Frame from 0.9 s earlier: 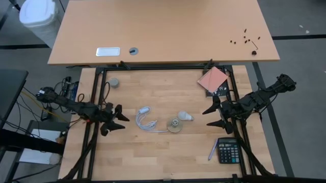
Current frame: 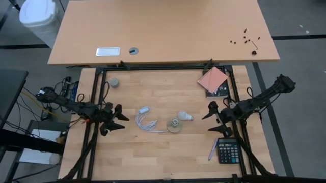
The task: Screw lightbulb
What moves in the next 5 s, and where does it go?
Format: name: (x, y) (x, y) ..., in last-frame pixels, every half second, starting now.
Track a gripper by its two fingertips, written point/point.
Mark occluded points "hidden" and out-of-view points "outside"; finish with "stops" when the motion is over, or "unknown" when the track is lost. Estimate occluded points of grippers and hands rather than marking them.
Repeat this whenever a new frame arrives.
robot's right gripper: (207, 130)/(202, 119) (212, 127)/(207, 116) (214, 129)/(209, 118) (214, 126)/(209, 115) stops

